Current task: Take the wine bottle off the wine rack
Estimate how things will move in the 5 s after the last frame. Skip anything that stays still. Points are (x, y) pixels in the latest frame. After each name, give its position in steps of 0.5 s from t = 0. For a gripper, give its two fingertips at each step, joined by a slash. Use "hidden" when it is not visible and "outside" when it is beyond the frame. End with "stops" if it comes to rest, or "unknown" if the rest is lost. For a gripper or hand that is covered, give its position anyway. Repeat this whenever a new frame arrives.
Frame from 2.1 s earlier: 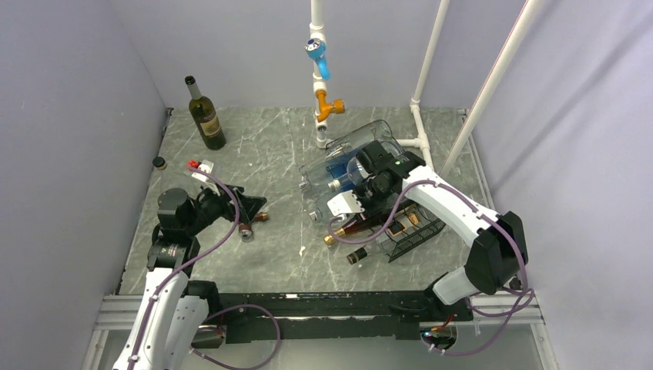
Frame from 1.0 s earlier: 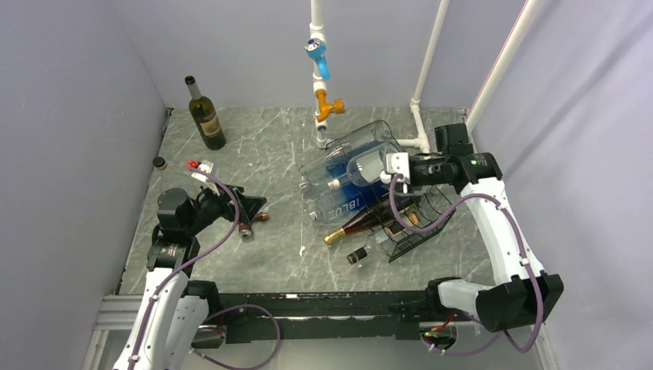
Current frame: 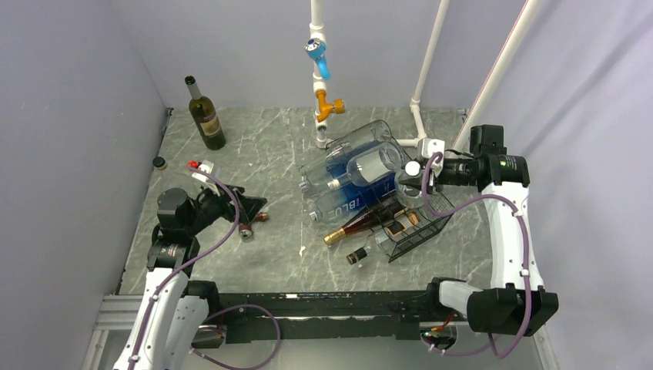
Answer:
tall clear glass bottle: (410, 182) (405, 184) (399, 187) (383, 197) (351, 217) (318, 238) (298, 251) stops
robot's right gripper: (399, 181)/(401, 169) (399, 181)/(401, 169) (396, 175)/(397, 163) (374, 188)/(373, 175) (344, 210)/(338, 198) (310, 238)/(302, 227) (287, 253)/(279, 244) (283, 255)/(275, 247) (282, 256)/(274, 248) (289, 259)/(278, 248) (295, 263)/(278, 245)

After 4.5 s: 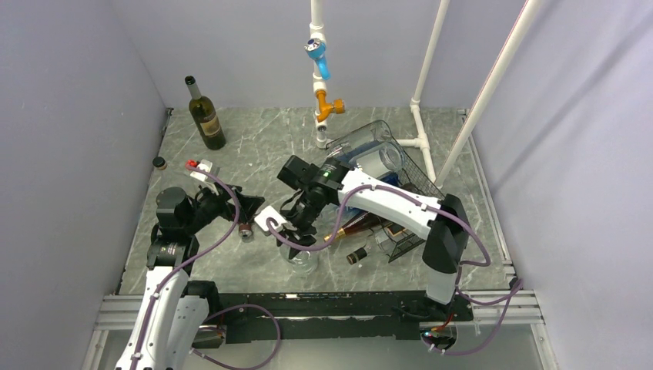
robot's left gripper: (241, 188)/(263, 198) (242, 188)/(263, 198) (243, 188)/(264, 199) (244, 187)/(264, 198) (246, 187)/(266, 198) (251, 193)/(268, 202) (268, 202)/(285, 212) (295, 213)/(323, 227) (287, 211)/(319, 226) (285, 216)/(316, 231) (287, 223)/(317, 238)
robot's right gripper: (289, 259)/(279, 248) (296, 263)/(278, 245) (304, 261)/(285, 241) (310, 259)/(290, 238) (330, 237)/(311, 209) (359, 217)/(353, 186) (366, 204)/(365, 176) stops

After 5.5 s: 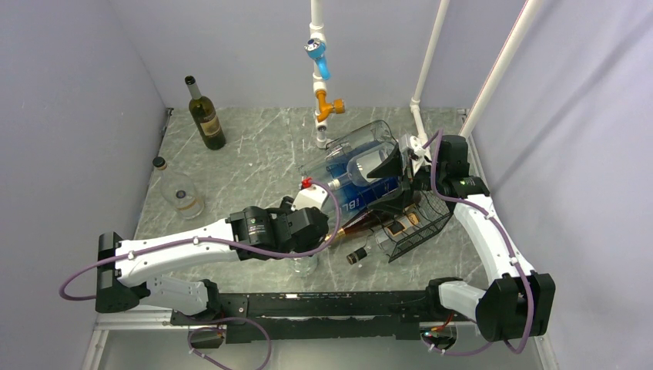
tall clear glass bottle: (300, 250) (299, 249) (296, 244) (282, 224) (268, 204) (259, 186) (249, 161) (243, 140) (240, 129) (239, 125) (238, 124)
robot's left gripper: (292, 227)/(313, 237) (297, 230)/(308, 236) (294, 228)/(304, 234) (276, 203)/(287, 209) (261, 183)/(272, 188) (252, 166)/(263, 169) (240, 136)/(251, 138) (232, 115)/(243, 116) (231, 104)/(241, 105) (229, 103)/(240, 103) (228, 97)/(238, 97)

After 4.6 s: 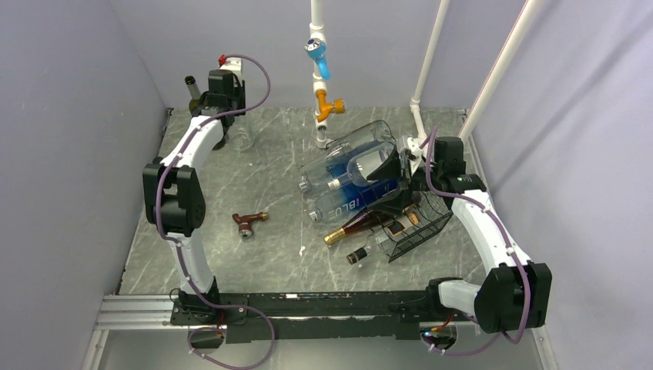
robot's left gripper: (229, 102)/(239, 103) (227, 95)/(238, 96) (228, 98)/(238, 98) (218, 75)/(235, 74) (211, 64)/(239, 64) (223, 96)/(252, 99) (237, 146)/(261, 150) (254, 174)/(270, 176) (282, 187)/(293, 189) (301, 191)/(311, 192) (305, 195)/(319, 196)

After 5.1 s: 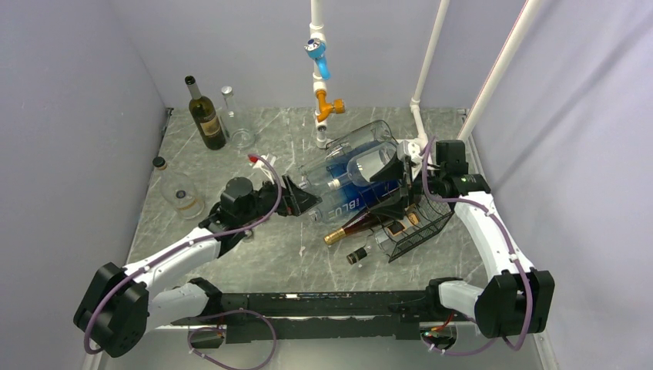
wide clear labelled bottle: (369, 166) (369, 166) (369, 166) (369, 166) (369, 165) (369, 165) (369, 164) (372, 162) (380, 161) (385, 161) (377, 173)
robot's left gripper: (305, 197)/(320, 199) (291, 194)/(312, 203) (253, 179)/(278, 193) (236, 176)/(264, 190) stops
robot's right gripper: (370, 208)/(370, 179) (358, 208)/(353, 175) (350, 206)/(336, 177) (348, 197)/(335, 174) (347, 187)/(337, 170) (345, 186)/(338, 174) (345, 186)/(340, 177) (344, 179)/(340, 170) (353, 168)/(351, 157) (360, 162)/(359, 151) (354, 172)/(353, 161)

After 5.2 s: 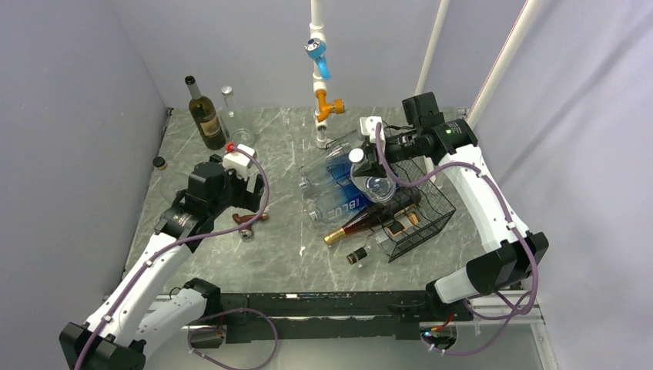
wide clear labelled bottle: (372, 179) (363, 182) (350, 195) (329, 215) (301, 238) (290, 245) (295, 248) (304, 254) (294, 252) (286, 252) (288, 252)
robot's left gripper: (233, 177)/(262, 190) (233, 177)/(262, 190) (232, 177)/(261, 190) (230, 178)/(259, 190) (229, 178)/(258, 190) (222, 177)/(252, 187) (224, 175)/(254, 186) (239, 180)/(266, 183) (220, 185)/(249, 183) (209, 196)/(239, 191) (210, 198)/(239, 194)
robot's right gripper: (353, 173)/(351, 162) (348, 173)/(346, 162) (337, 184)/(333, 173) (313, 210)/(308, 199) (272, 249)/(265, 239) (268, 260)/(260, 251) (275, 255)/(268, 245) (283, 262)/(277, 253) (267, 253)/(262, 243) (264, 248)/(261, 238) (271, 252)/(265, 243)

